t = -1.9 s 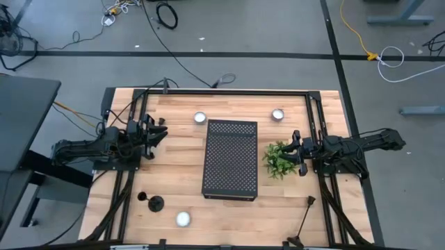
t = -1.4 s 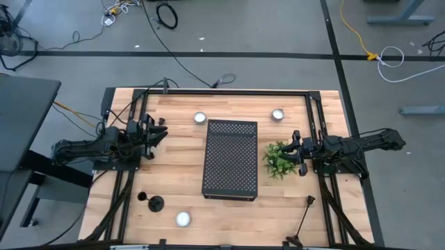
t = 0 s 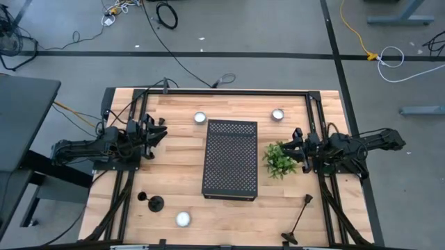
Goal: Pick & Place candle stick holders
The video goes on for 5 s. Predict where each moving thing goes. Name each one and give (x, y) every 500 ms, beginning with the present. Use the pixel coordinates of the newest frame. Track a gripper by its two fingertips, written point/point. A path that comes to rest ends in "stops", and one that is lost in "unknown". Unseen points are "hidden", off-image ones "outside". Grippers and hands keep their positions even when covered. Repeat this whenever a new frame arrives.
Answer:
black candlestick holder: (298, 219) (298, 220) (299, 220) (299, 221) (298, 219) (298, 219) (298, 220) (303, 221) (307, 222) (305, 222) (291, 214)
robot's left gripper: (167, 128)/(167, 132) (167, 128)/(167, 132) (168, 129)/(167, 133) (168, 129)/(167, 133) (168, 129)/(167, 133) (168, 136)/(166, 140) (168, 141)/(165, 144) stops
robot's right gripper: (281, 151)/(280, 146) (288, 157)/(285, 153) (279, 182)/(279, 180) (305, 205)/(306, 204) (302, 216)/(304, 215) (296, 220)/(305, 218) (295, 222)/(305, 220) (294, 222)/(303, 220) (306, 217)/(306, 217) (301, 219)/(301, 219) (282, 212)/(282, 212)

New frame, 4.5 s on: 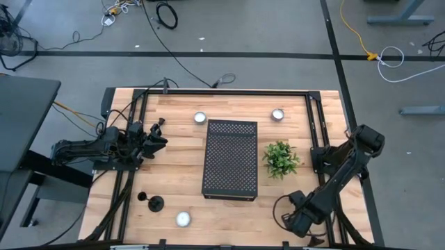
black candlestick holder: (305, 222) (291, 214) (273, 175) (255, 151) (244, 139) (247, 131) (250, 122) stops
robot's right gripper: (301, 219)/(301, 219) (282, 212)/(282, 212) (261, 174)/(261, 174) (243, 145)/(244, 145) (242, 130)/(242, 130) (246, 122)/(246, 122) (244, 119)/(244, 119) (243, 119)/(244, 118) (240, 125)/(244, 118) (240, 124)/(246, 114) (246, 122)/(252, 112)

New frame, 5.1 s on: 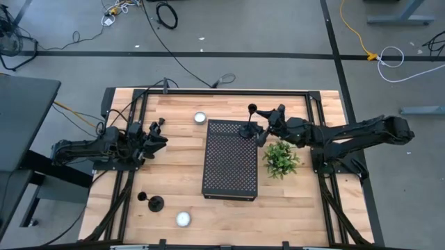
robot's right gripper: (249, 121)/(255, 111) (261, 112)/(270, 105) (267, 101)/(276, 97) (262, 105)/(269, 98) (262, 107)/(270, 100) (264, 110)/(273, 103) (265, 110)/(277, 102) (266, 111)/(278, 104) (272, 109)/(286, 102) (275, 112)/(290, 106) (272, 117)/(287, 110)

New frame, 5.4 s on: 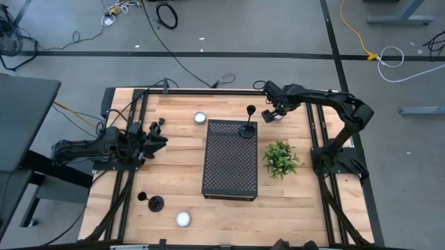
white candle in purple cup: (277, 115) (277, 115) (277, 115) (277, 115) (276, 116) (276, 116) (276, 116) (278, 116) (280, 120) (282, 123) (282, 125)
robot's right gripper: (271, 118)/(284, 111) (270, 118)/(283, 111) (270, 119)/(283, 111) (268, 119)/(281, 111) (270, 119)/(284, 111) (271, 121)/(285, 114) (269, 119)/(281, 112) (270, 118)/(280, 113) (273, 119)/(280, 115) (270, 121)/(277, 118) (272, 127)/(285, 121)

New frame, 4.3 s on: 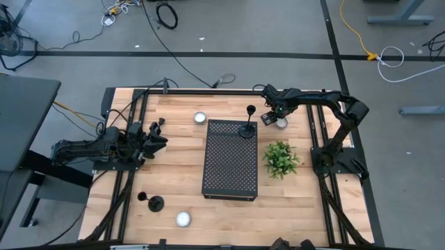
white candle in purple cup: (282, 123) (282, 124) (282, 125) (281, 125) (282, 125) (285, 126) (290, 134) (307, 173) (308, 207) (309, 220) (317, 226)
robot's right gripper: (273, 119)/(278, 116) (270, 125)/(281, 119) (274, 131)/(286, 124) (273, 130)/(286, 123) (275, 129)/(284, 124) (276, 129)/(286, 124) (280, 125)/(288, 120) (282, 122)/(289, 118) (282, 140)/(286, 137) (282, 160)/(286, 156) (283, 178)/(287, 174)

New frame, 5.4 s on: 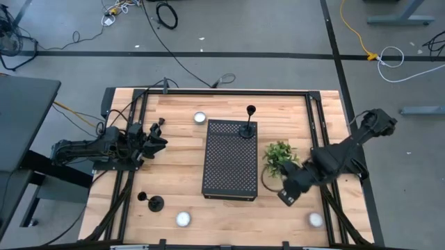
robot's right gripper: (288, 196)/(292, 192) (303, 208)/(308, 205) (317, 218)/(323, 215) (317, 216)/(323, 214) (320, 212)/(326, 210) (321, 210)/(324, 209) (321, 210)/(322, 210) (320, 212)/(320, 212) (317, 208)/(317, 208) (311, 200)/(311, 200) (292, 180)/(292, 180)

